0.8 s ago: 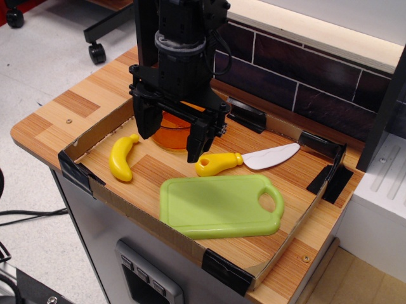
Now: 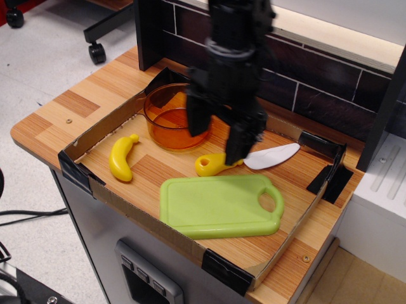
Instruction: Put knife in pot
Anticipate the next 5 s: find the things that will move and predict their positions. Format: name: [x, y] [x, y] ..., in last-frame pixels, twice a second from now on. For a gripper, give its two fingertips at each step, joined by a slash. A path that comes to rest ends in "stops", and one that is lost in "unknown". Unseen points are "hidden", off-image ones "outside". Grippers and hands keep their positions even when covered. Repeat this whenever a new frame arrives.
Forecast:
toy knife with yellow handle: [246, 160] [246, 160] [246, 160] [246, 162] [247, 164] [244, 165] [238, 167] [228, 152] [226, 129] [216, 103] [210, 95]
green cutting board: [220, 206] [220, 206] [220, 206] [220, 206] [220, 206] [222, 209] [226, 214] stops
black robot gripper: [195, 135]/[231, 164] [228, 131]/[259, 161] [252, 136]/[285, 164] [262, 146]/[295, 174] [264, 152]/[296, 180] [267, 154]/[292, 176] [272, 158]/[285, 169] [266, 146]/[277, 157] [267, 124]/[278, 134] [256, 97]/[268, 106] [248, 89]/[258, 98]

